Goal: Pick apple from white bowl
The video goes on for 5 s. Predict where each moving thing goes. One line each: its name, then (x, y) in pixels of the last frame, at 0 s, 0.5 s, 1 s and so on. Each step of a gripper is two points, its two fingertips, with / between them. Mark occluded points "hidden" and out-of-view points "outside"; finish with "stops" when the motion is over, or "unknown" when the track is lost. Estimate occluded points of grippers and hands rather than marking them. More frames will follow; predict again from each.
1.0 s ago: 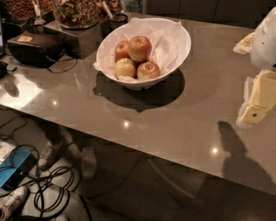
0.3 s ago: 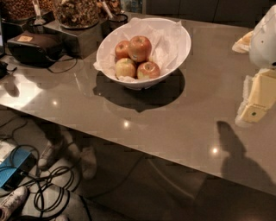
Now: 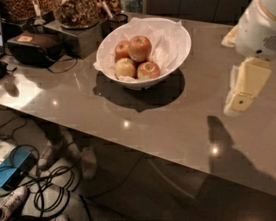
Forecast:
robot gripper with yellow fingers: (231, 114)/(224, 43) (210, 96)/(205, 29) (183, 80)/(186, 18) (174, 71)/(178, 15) (164, 62)/(171, 13) (156, 55)/(165, 11) (151, 51)/(161, 10) (146, 50)/(156, 12) (141, 49)/(152, 13) (138, 48)/(149, 15) (137, 49)/(147, 18)

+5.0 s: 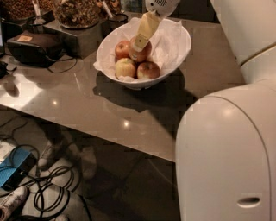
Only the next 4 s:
red apple with sticker: (140, 49) (140, 49) (140, 49) (140, 49) (140, 48) (140, 46) (139, 43) (138, 39) (134, 36)
robot gripper with yellow fingers: (137, 49)/(147, 18) (135, 53)/(146, 22) (134, 57)/(144, 26) (132, 60)/(142, 30) (133, 61)/(142, 35) (135, 59)/(142, 38) (134, 56)/(141, 33) (132, 52)/(140, 29) (129, 52)/(137, 26)

